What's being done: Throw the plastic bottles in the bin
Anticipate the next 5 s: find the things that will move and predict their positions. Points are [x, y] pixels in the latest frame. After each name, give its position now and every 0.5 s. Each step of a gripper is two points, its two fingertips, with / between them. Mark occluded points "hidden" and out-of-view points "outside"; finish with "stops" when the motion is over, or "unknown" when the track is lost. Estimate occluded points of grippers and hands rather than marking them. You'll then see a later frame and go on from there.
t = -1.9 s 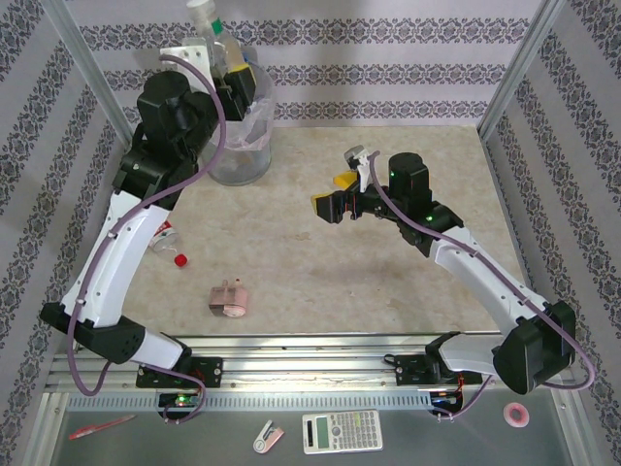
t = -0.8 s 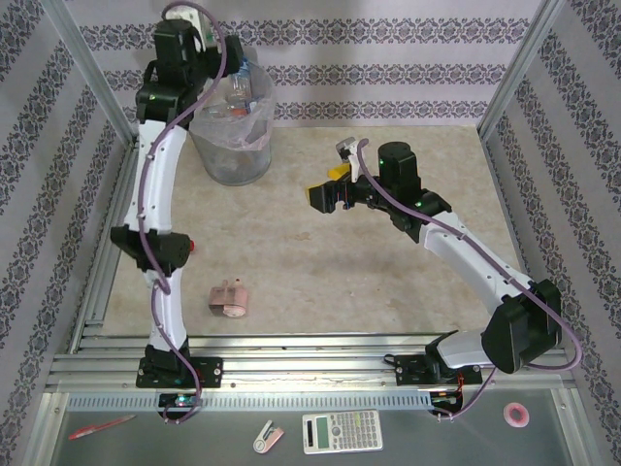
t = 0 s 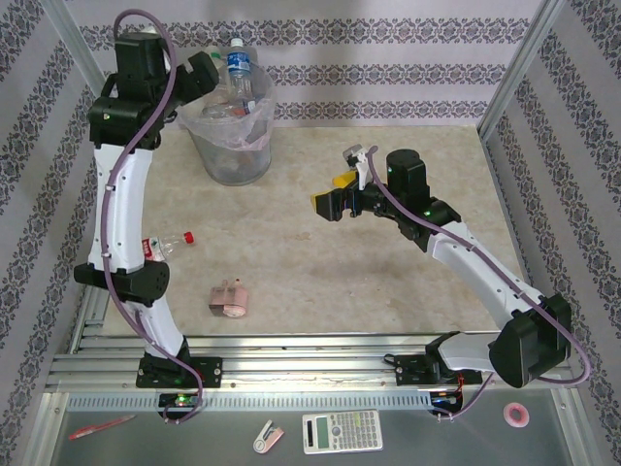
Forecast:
red-capped cola bottle: [159, 249] [158, 250] [158, 250] [158, 250] [158, 250] [158, 250] [158, 250] [157, 249] [155, 244] [173, 180] [197, 108]
robot's left gripper: [165, 88]/[204, 69] [165, 156]/[200, 133] [166, 195]/[198, 169] [164, 251]/[187, 219] [165, 273]/[178, 240] [157, 275]/[161, 240] [158, 271]/[159, 237] [160, 269]/[161, 241] [160, 249]/[163, 238] [170, 191]/[177, 183] [192, 116]/[202, 112]
robot's right gripper: [312, 198]/[332, 183] [314, 202]/[334, 187] [315, 208]/[335, 192] [317, 214]/[337, 198] [319, 215]/[339, 199] [319, 216]/[338, 200] [316, 218]/[334, 203] stops

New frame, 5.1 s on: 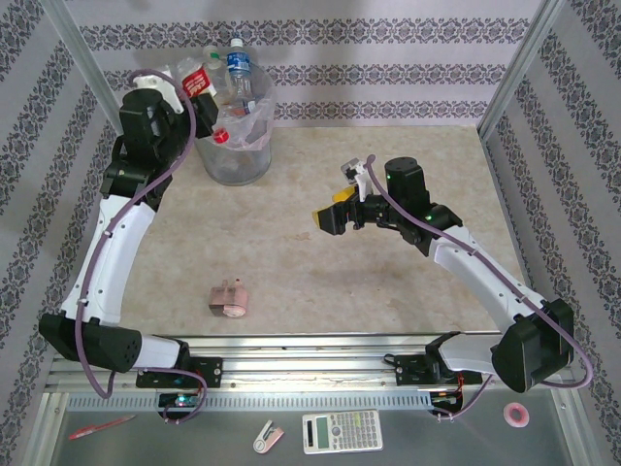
red-capped cola bottle: [202, 94] [222, 50] [222, 35] [231, 120] [208, 175] [185, 229] [162, 283] [161, 290] [162, 255] [187, 125] [222, 26]
robot's left gripper: [198, 102]/[208, 98] [218, 43]/[231, 45] [215, 19]/[230, 23] [195, 57]/[233, 54] [171, 58]/[211, 47] [165, 202]/[199, 180] [150, 294]/[165, 259] [165, 301]/[171, 267] [169, 267]/[175, 252] [186, 119]/[202, 111] [225, 27]/[247, 32]
robot's right gripper: [314, 215]/[332, 200] [314, 214]/[332, 199] [312, 211]/[331, 197] [309, 207]/[328, 194] [309, 215]/[327, 203] [298, 244]/[317, 238] [297, 245]/[316, 240] [296, 248]/[314, 242] [294, 243]/[311, 236] [296, 238]/[314, 231] [296, 237]/[315, 230]

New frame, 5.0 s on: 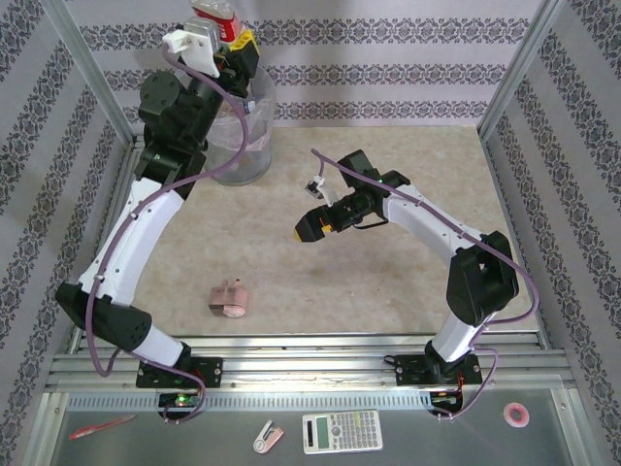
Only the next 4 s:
red-capped cola bottle: [222, 26] [224, 66] [217, 96] [213, 96] stops
robot's left gripper: [225, 27]/[247, 33] [195, 15]/[236, 16] [200, 52]/[235, 43] [156, 46]/[197, 35] [163, 174]/[200, 162] [170, 220]/[205, 215] [186, 231]/[220, 233] [183, 214]/[216, 214] [184, 216]/[217, 216]
robot's right gripper: [296, 237]/[315, 230] [300, 233]/[319, 227] [301, 235]/[320, 230] [302, 235]/[320, 229] [324, 208]/[347, 200] [402, 201]/[436, 204] [407, 205]/[442, 204] [399, 205]/[432, 205] [402, 213]/[435, 213]

